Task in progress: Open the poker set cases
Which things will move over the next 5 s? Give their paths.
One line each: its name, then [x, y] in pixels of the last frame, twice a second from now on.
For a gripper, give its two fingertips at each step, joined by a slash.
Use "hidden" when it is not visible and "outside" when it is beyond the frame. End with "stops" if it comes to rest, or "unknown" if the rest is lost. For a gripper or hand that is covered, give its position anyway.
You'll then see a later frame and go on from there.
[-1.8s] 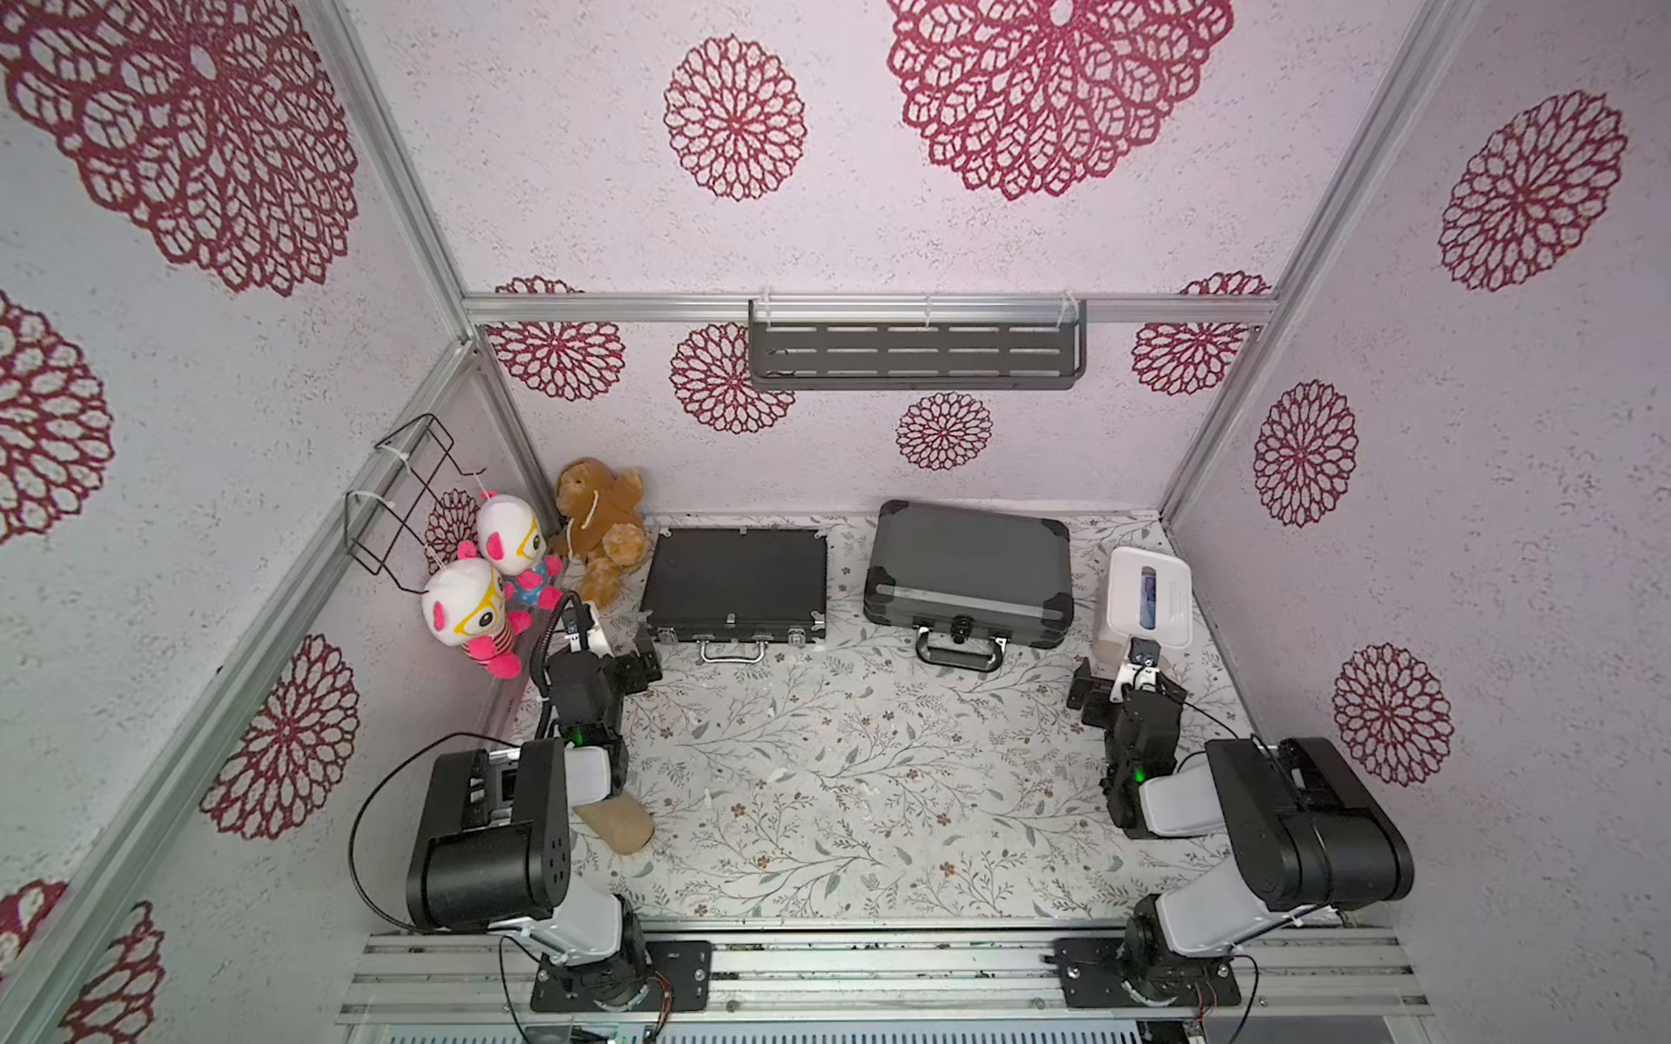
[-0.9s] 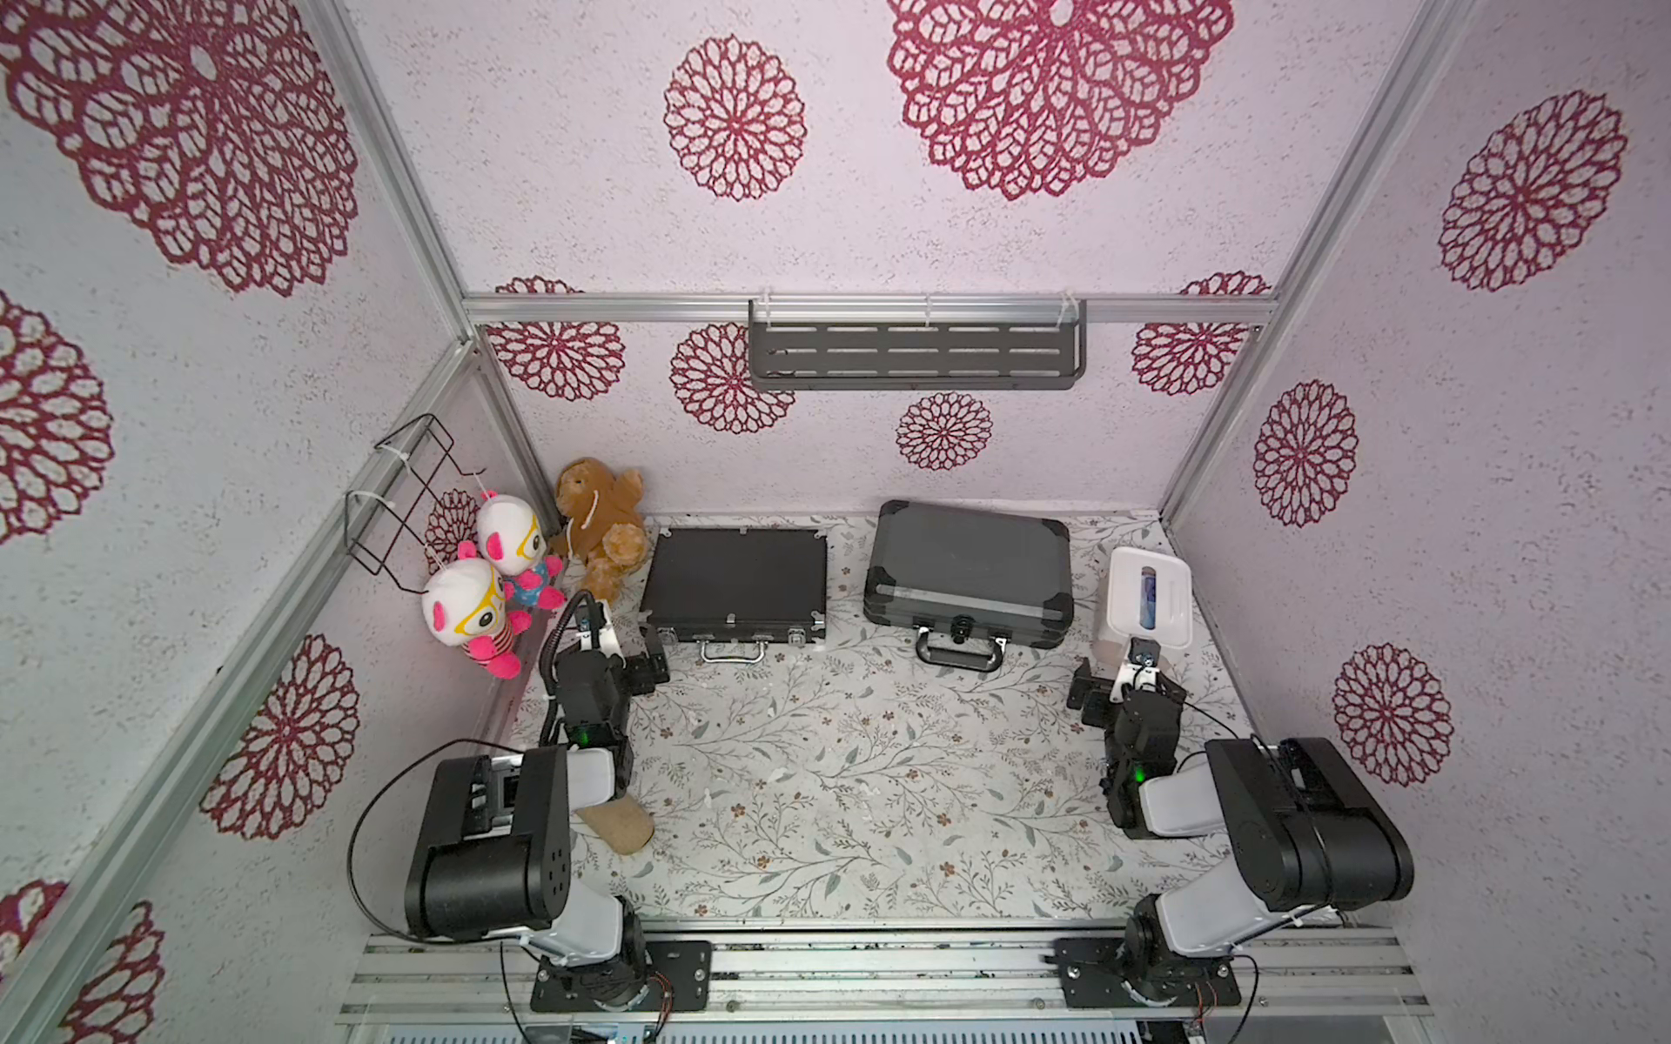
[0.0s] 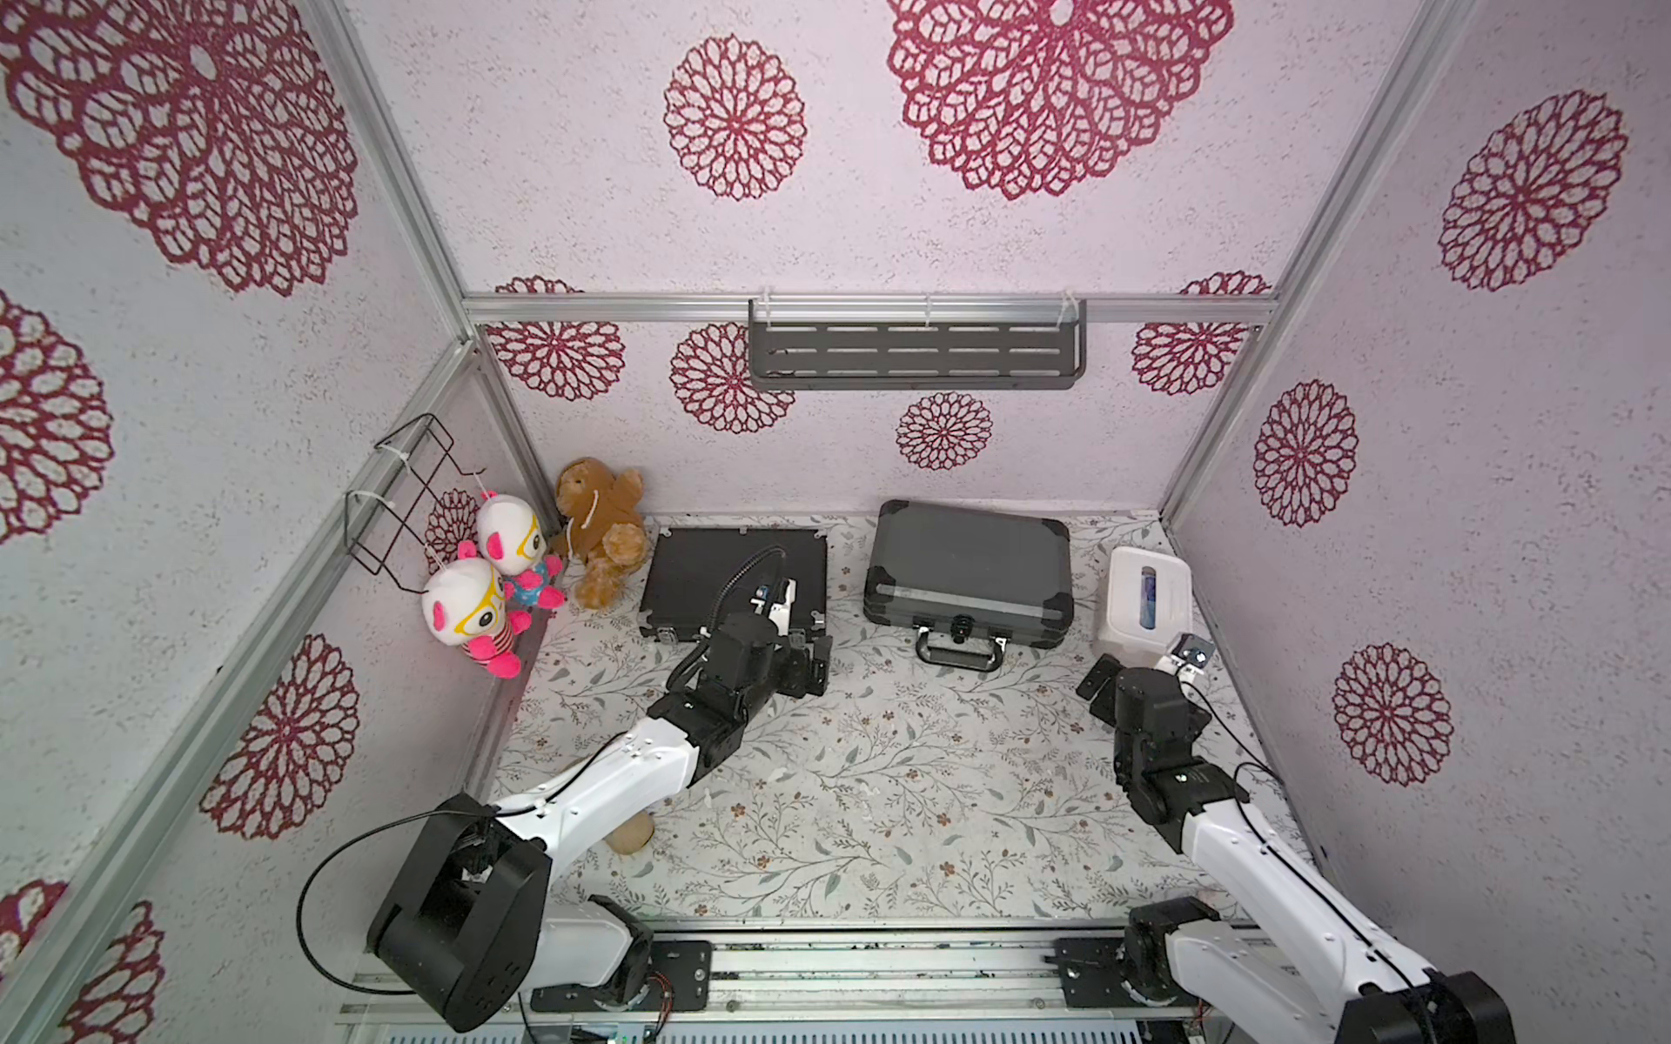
robot's left gripper: [766, 627]/[829, 640] [706, 639]/[771, 629] [690, 655]/[753, 638] [702, 648]/[765, 631] [705, 648]/[768, 632] [700, 650]/[763, 631] [681, 659]/[744, 635] [749, 653]/[810, 662] [900, 614]/[940, 661] [931, 624]/[950, 677] [943, 632]/[954, 672]
robot's right gripper: [1106, 660]/[1172, 698] [1032, 668]/[1080, 700] [978, 648]/[1014, 673] [969, 637]/[996, 660] [974, 636]/[992, 658] [978, 636]/[988, 656] [983, 641]/[986, 654] [985, 642]/[988, 653] [996, 648]/[1001, 659] stops

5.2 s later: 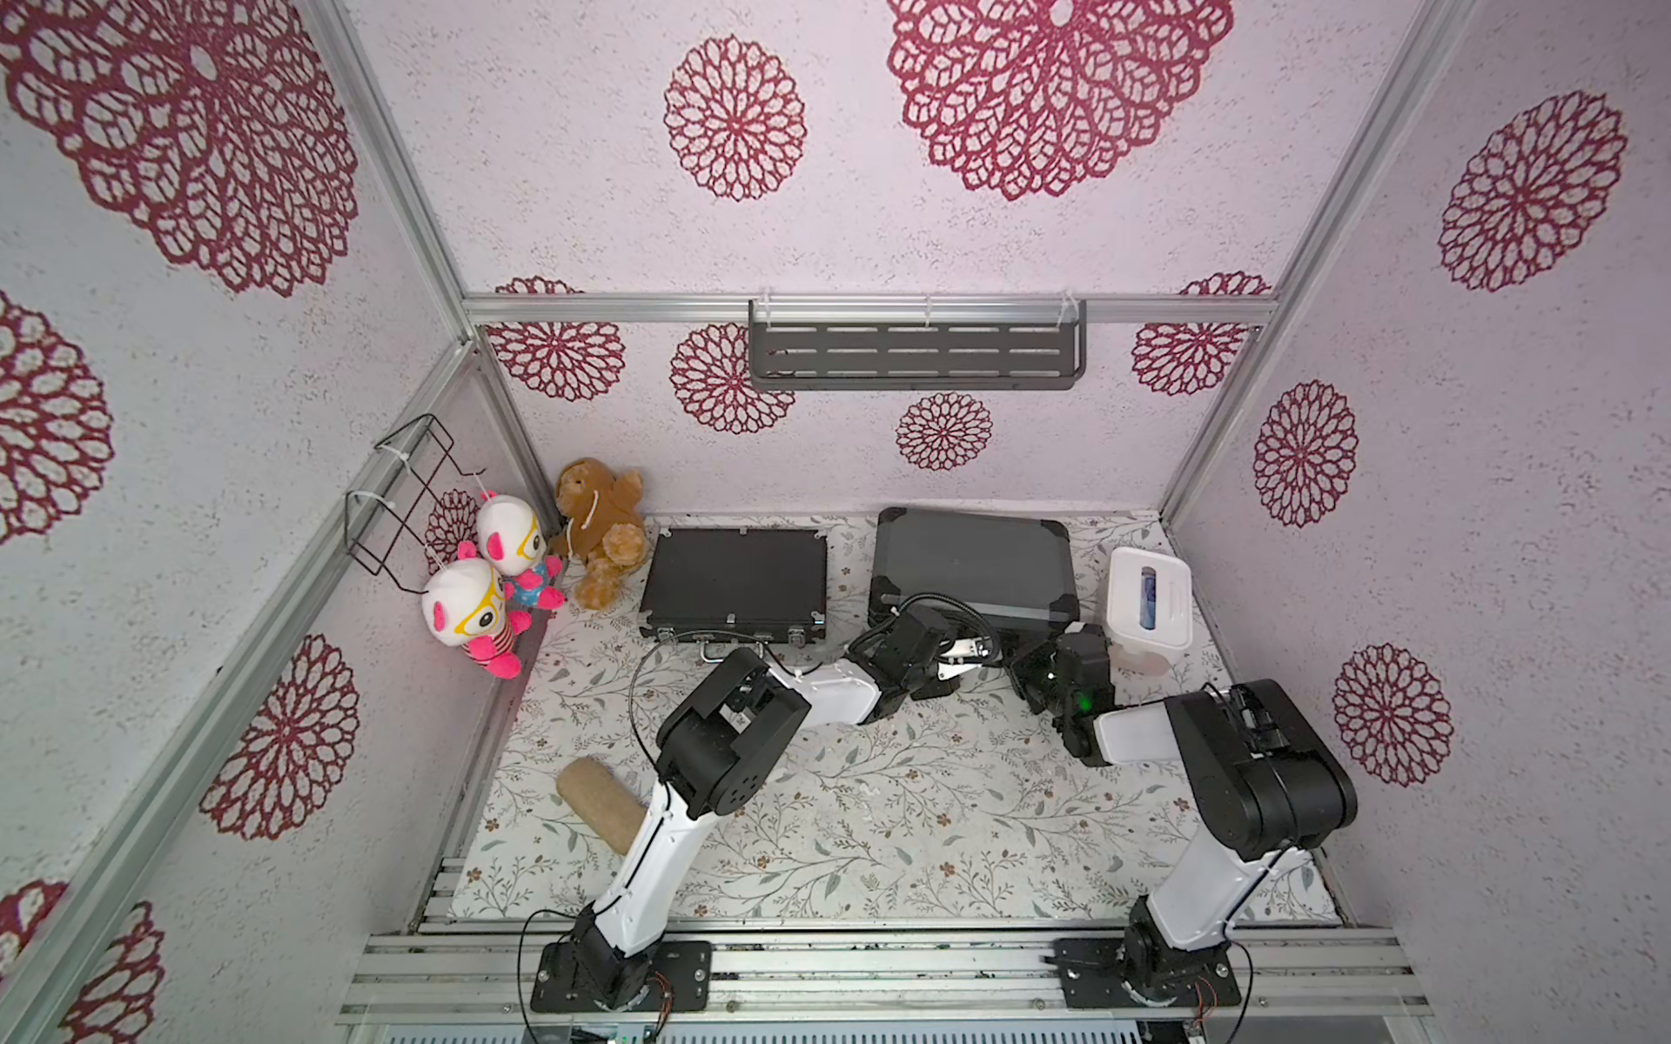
large grey poker case: [974, 577] [970, 577] [969, 579] [958, 579] [943, 592] stops
robot's left gripper: [948, 635]/[956, 666] [956, 638]/[957, 651] [965, 630]/[967, 643] [984, 631]/[990, 641] [985, 626]/[995, 634] [987, 592]/[998, 597] stops
robot's right gripper: [999, 646]/[1004, 656] [1001, 638]/[1005, 648] [1018, 633]/[1041, 664] [1017, 681]/[1040, 707] [1004, 656]/[1014, 679] [996, 637]/[999, 656] [997, 622]/[997, 640] [1002, 605]/[1000, 622] [1005, 602]/[1001, 619] [1012, 599]/[1007, 617] [1039, 566]/[1034, 583]

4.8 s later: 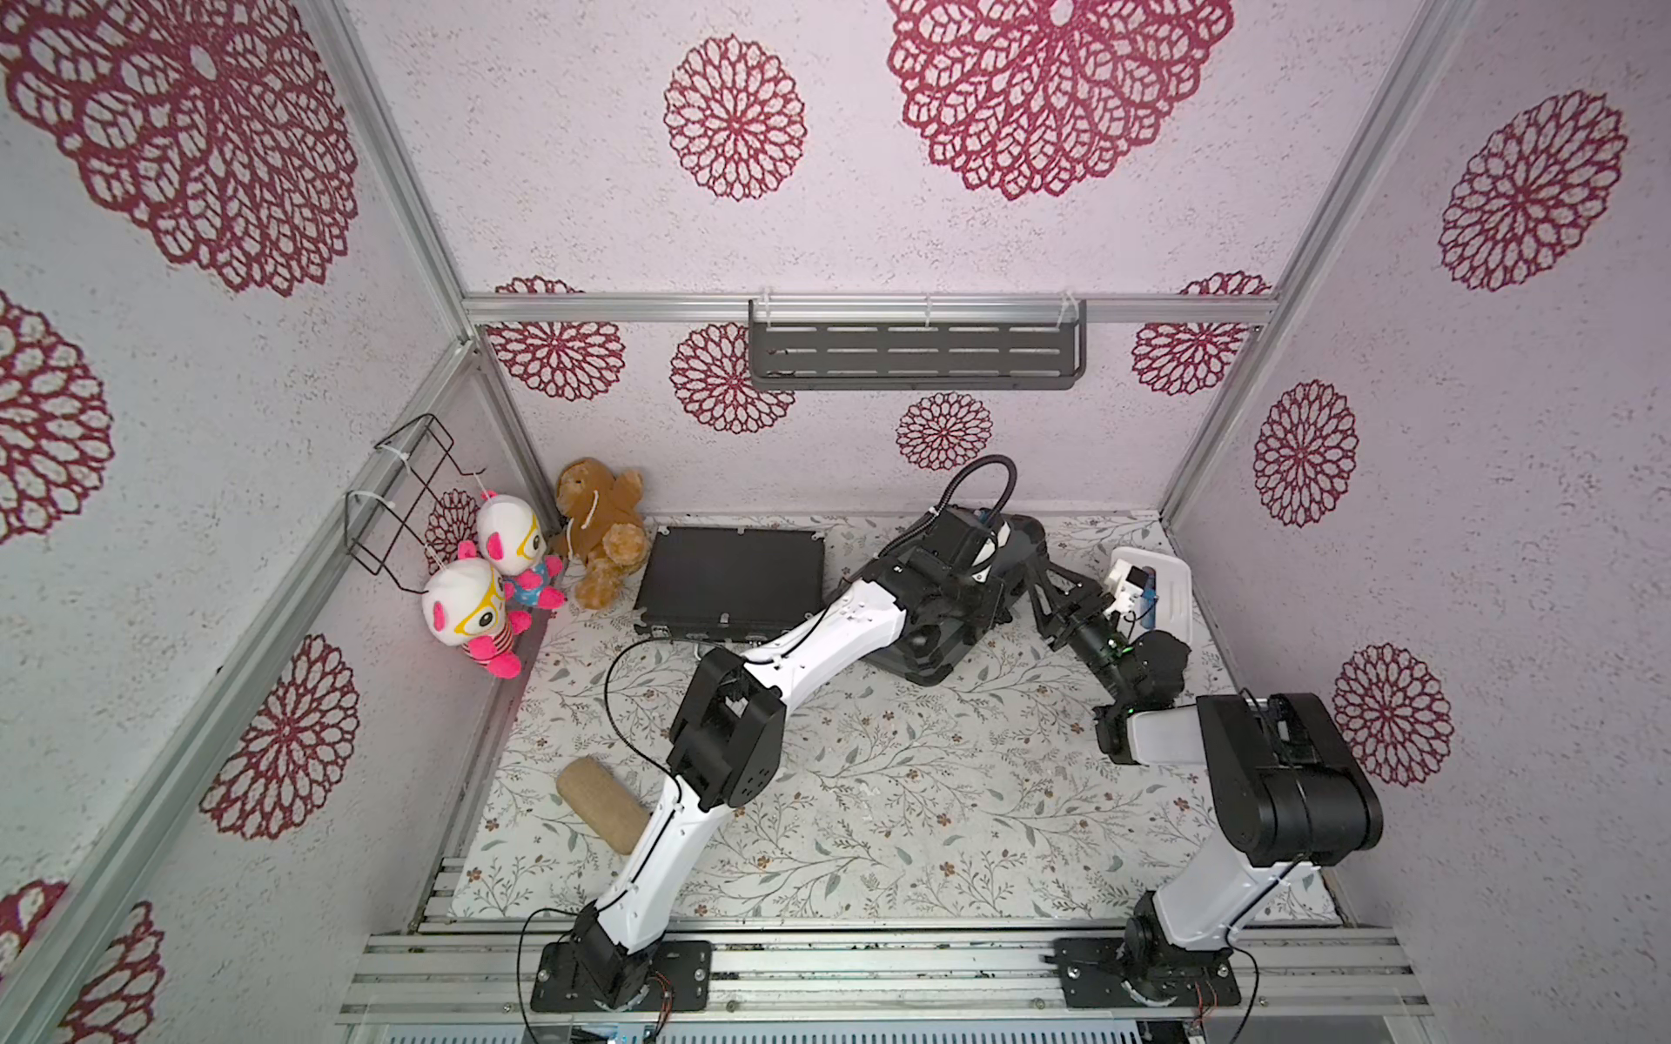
robot's left gripper: [993, 593]/[1004, 596] [996, 615]/[1007, 620] [997, 663]/[1007, 670] [997, 663]/[1006, 671] [1021, 669]/[1036, 683] [943, 601]/[995, 616] [814, 644]/[871, 620] [844, 657]/[891, 630] [857, 655]/[892, 631] [851, 599]/[881, 580] [845, 570]/[878, 555]
robot's right gripper: [1038, 562]/[1029, 576] [1057, 583]/[1068, 606] [1057, 645]/[1074, 670] [1055, 650]/[1073, 674] [1043, 685]/[1061, 711] [1039, 617]/[1066, 643] [1012, 550]/[1050, 568] [998, 550]/[1036, 564] [995, 555]/[1036, 566] [1005, 564]/[1047, 578] [1002, 590]/[1044, 606]

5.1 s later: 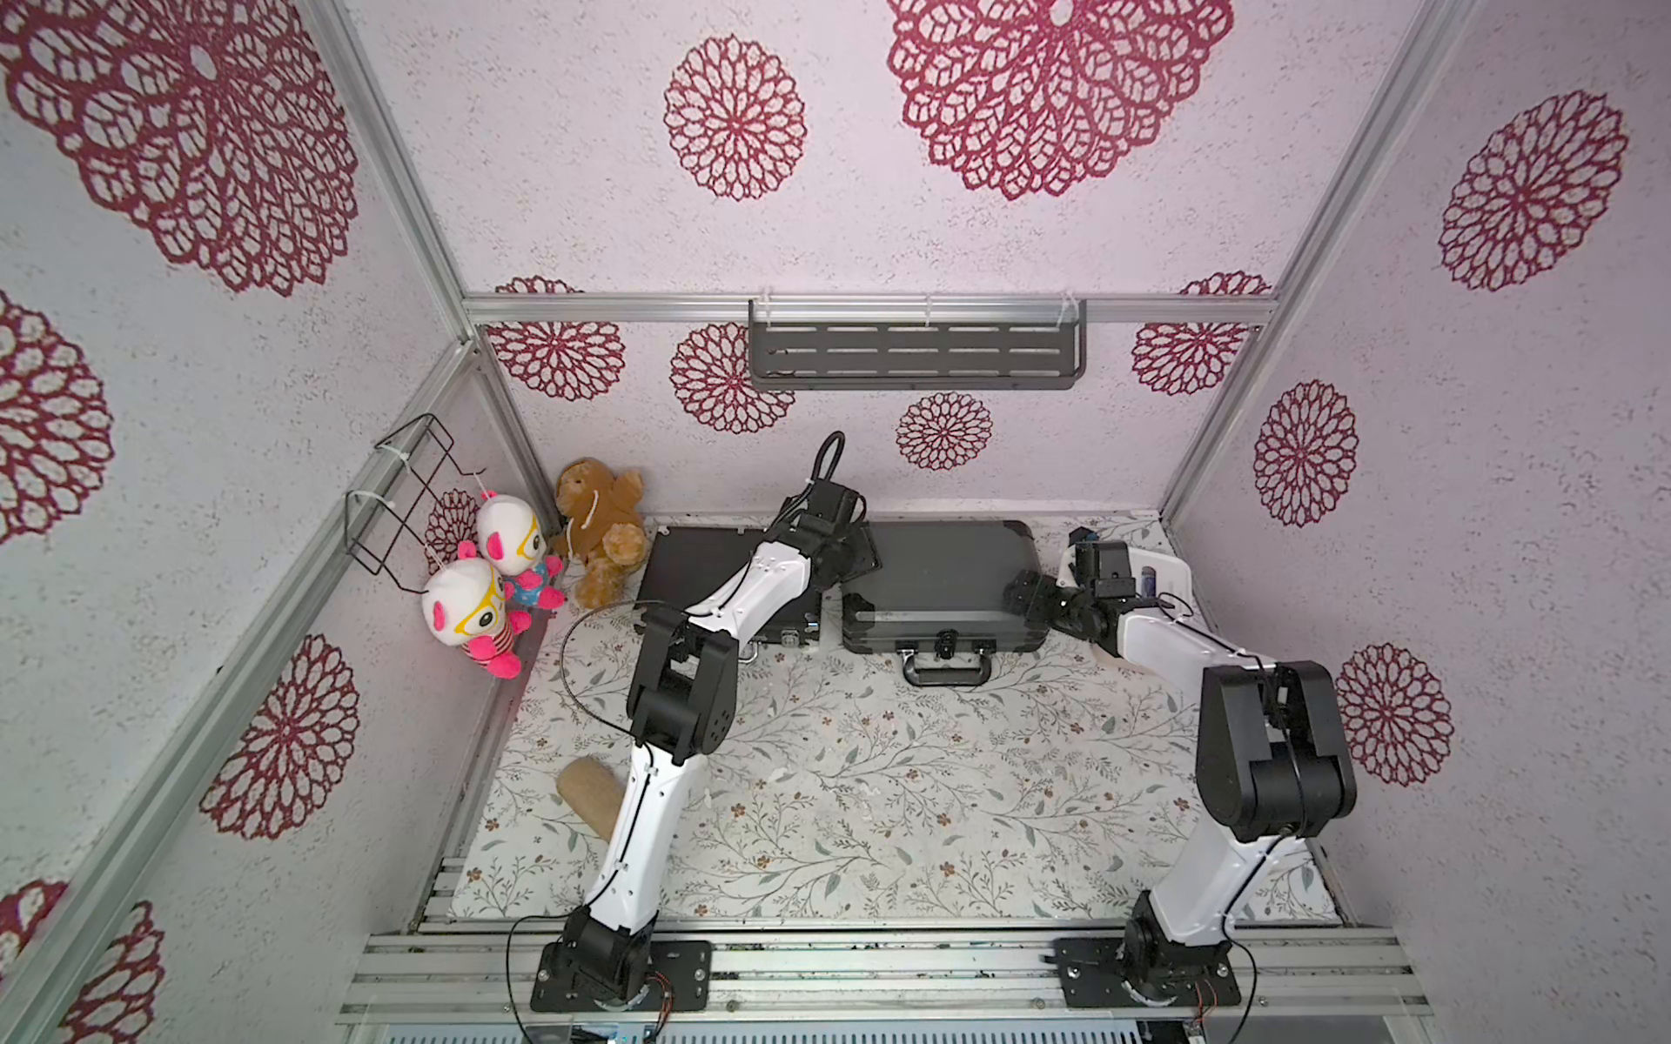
robot's left gripper: [844, 571]/[879, 556] [828, 592]/[869, 586] [821, 612]/[863, 607] [813, 622]/[852, 617] [794, 671]/[834, 669] [794, 629]/[843, 618] [819, 612]/[866, 597] stops
robot's right gripper: [1004, 592]/[1048, 609] [1014, 611]/[1069, 635] [965, 639]/[1026, 654] [921, 645]/[971, 660] [910, 644]/[961, 658] [916, 648]/[969, 660] [916, 652]/[971, 661] [921, 638]/[977, 644] [910, 641]/[964, 648] [896, 648]/[951, 651] [891, 663]/[948, 657]

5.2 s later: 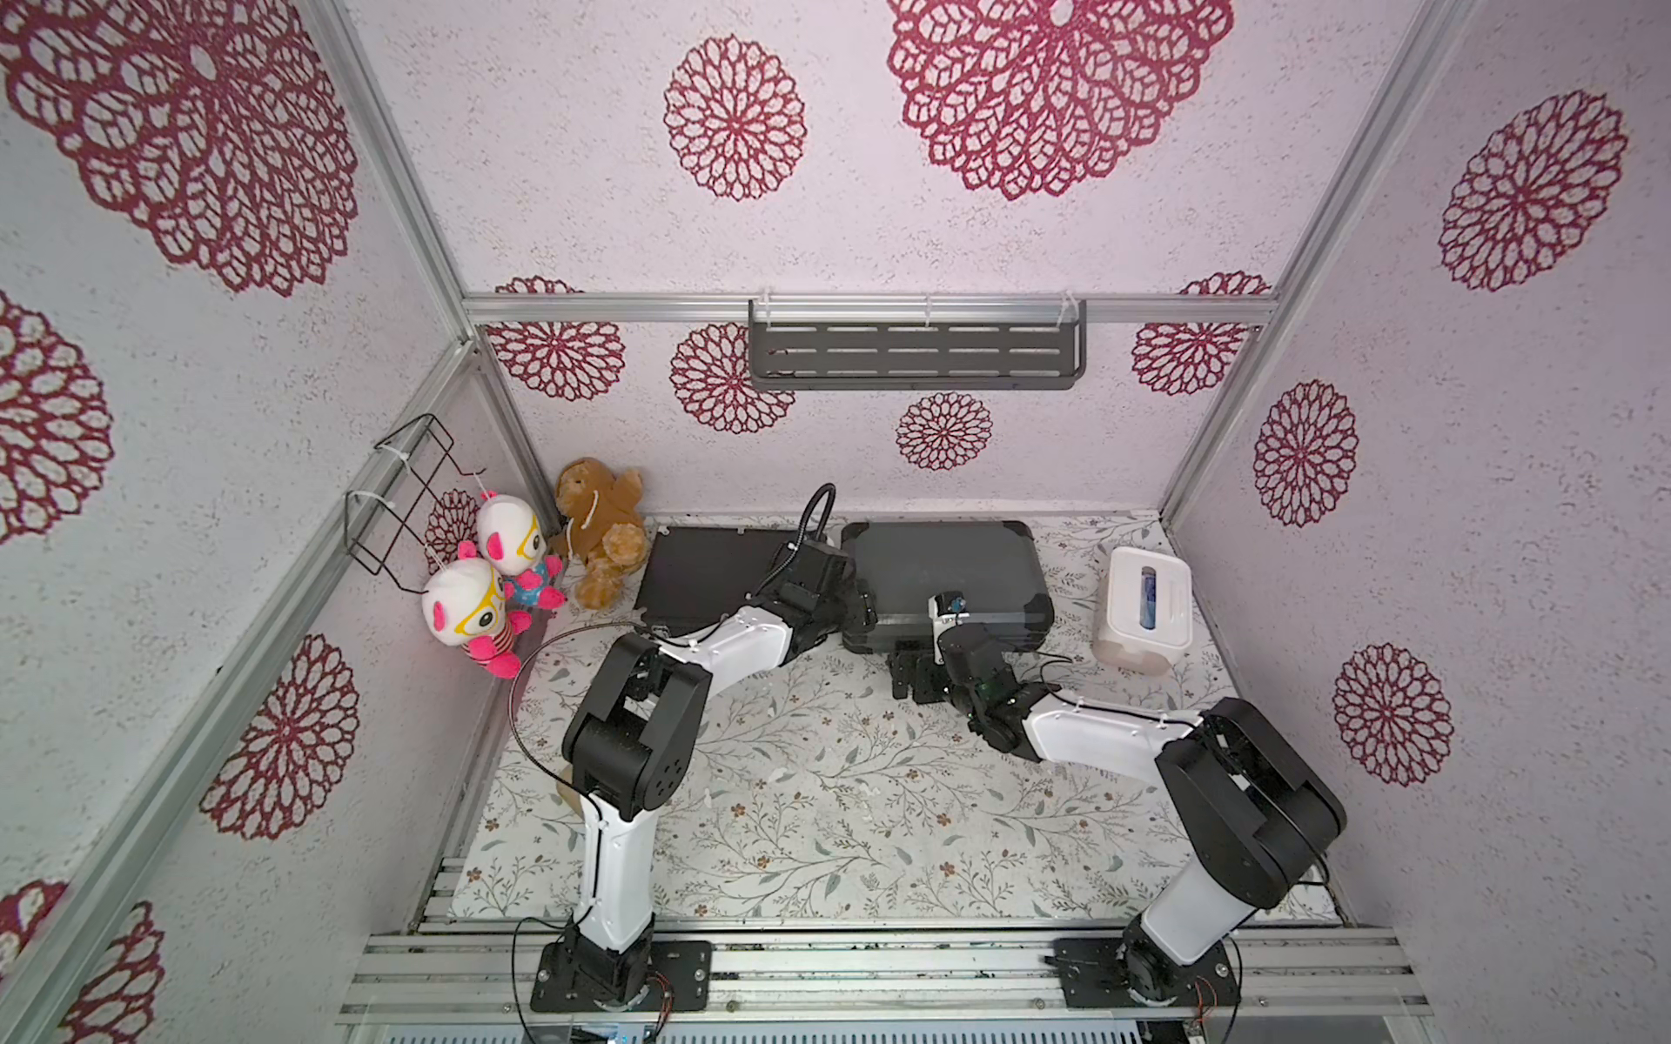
robot's left gripper: [831, 613]/[873, 604] [832, 613]/[874, 604] [831, 618]/[874, 610] [812, 661]/[871, 666] [812, 646]/[871, 651] stops
robot's right gripper: [891, 659]/[949, 654] [898, 641]/[952, 649] [909, 669]/[966, 675] [966, 634]/[1009, 668] [965, 612]/[990, 657] [956, 575]/[973, 622] [959, 521]/[977, 571] [944, 432]/[964, 480] [968, 533]/[1005, 574] [1040, 600]/[1073, 647] [1036, 589]/[1057, 638]

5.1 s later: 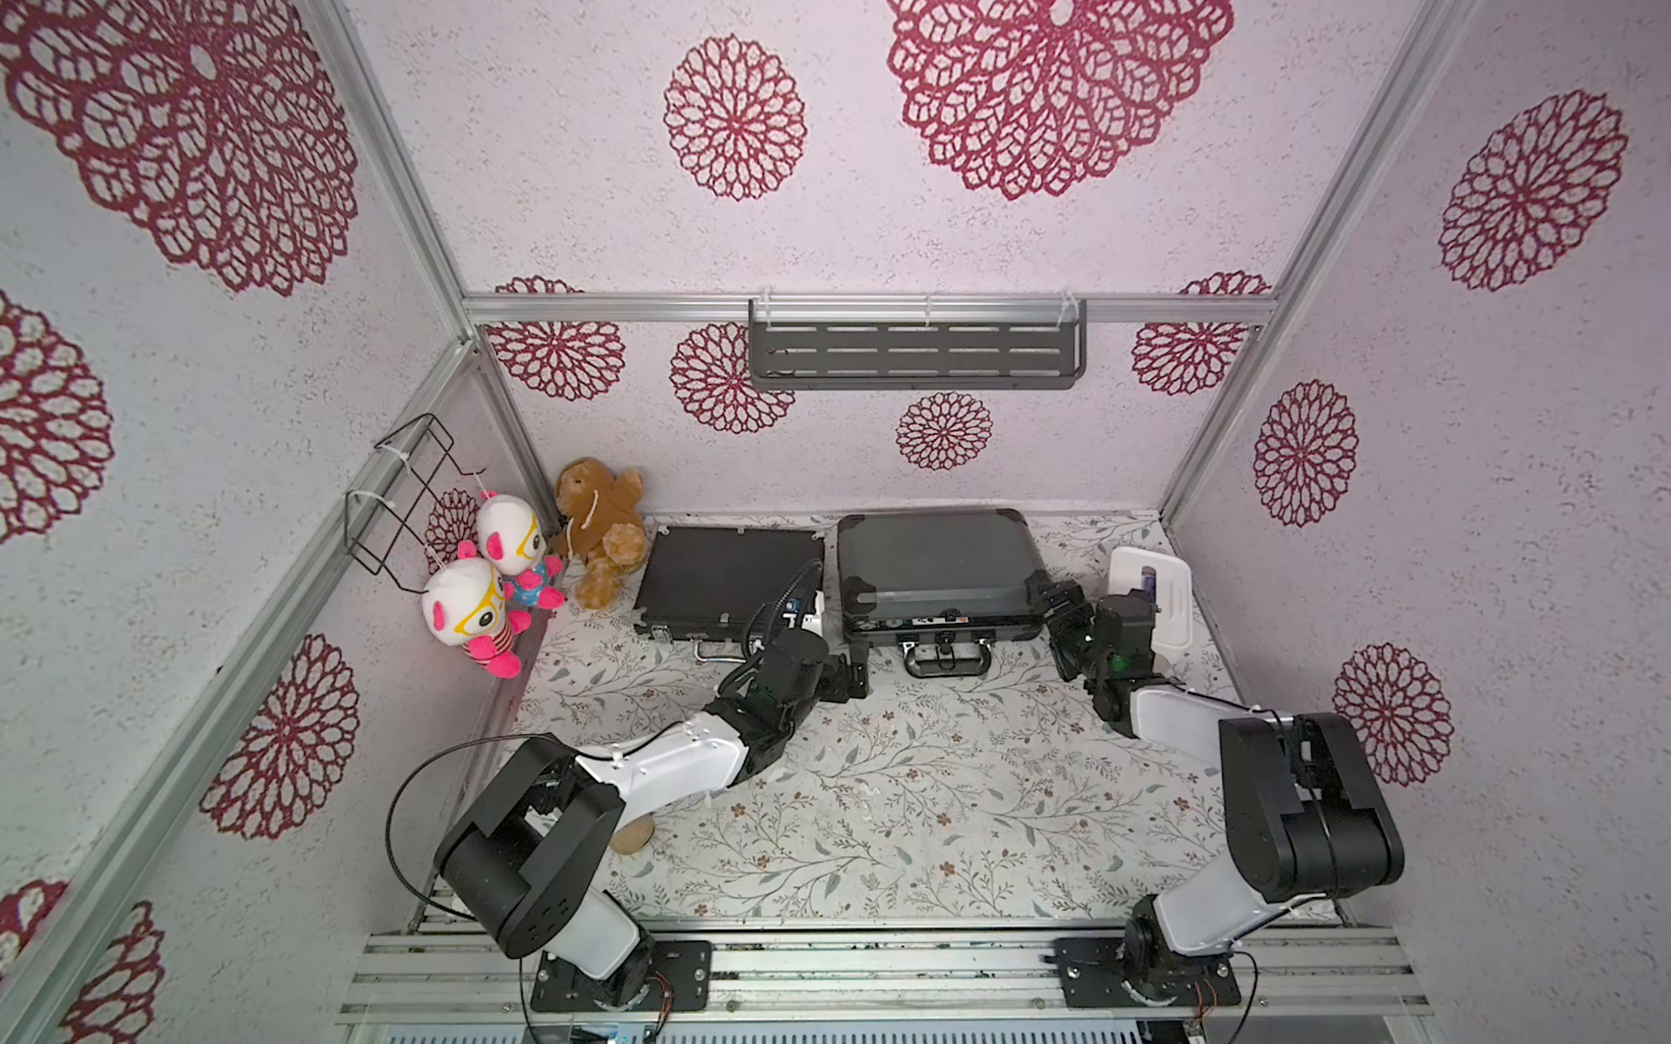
large grey poker case: [940, 582] [940, 582] [940, 582] [940, 576] [940, 572] [937, 539] stops
robot's left gripper: [805, 643]/[866, 647] [811, 647]/[871, 652] [812, 647]/[872, 652] [813, 648]/[873, 653] [813, 647]/[873, 653] [813, 646]/[873, 652] [810, 645]/[870, 650] [781, 622]/[845, 620] [843, 559]/[897, 547] [832, 583]/[886, 571] [844, 579]/[896, 565]
robot's right gripper: [1036, 586]/[1054, 635] [1021, 580]/[1027, 627] [1011, 568]/[1017, 614] [986, 548]/[991, 594] [981, 457]/[981, 506] [959, 425]/[962, 473] [952, 478]/[963, 525] [1009, 552]/[1063, 583] [1026, 678]/[1088, 696] [1013, 665]/[1070, 681] [1010, 661]/[1065, 677]

